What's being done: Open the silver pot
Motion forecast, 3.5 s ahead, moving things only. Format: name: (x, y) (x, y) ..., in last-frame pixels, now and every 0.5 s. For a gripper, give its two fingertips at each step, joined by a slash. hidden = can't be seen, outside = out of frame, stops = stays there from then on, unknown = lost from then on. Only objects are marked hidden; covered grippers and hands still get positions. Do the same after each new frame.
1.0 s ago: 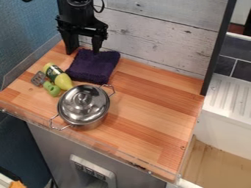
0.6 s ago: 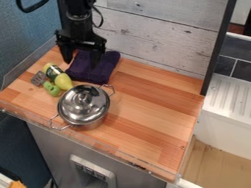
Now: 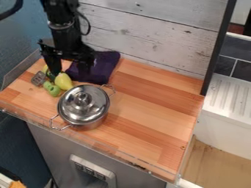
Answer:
silver pot lid: (84, 104) (84, 104) (84, 103) (84, 102) (83, 97) (90, 68) (92, 63) (93, 61)
black robot gripper: (56, 76)/(84, 81) (60, 94)/(87, 103) (70, 99)/(90, 108) (78, 99)/(87, 102) (77, 94)/(87, 97) (83, 66)/(93, 68) (86, 60)/(96, 62) (86, 58)/(98, 60)

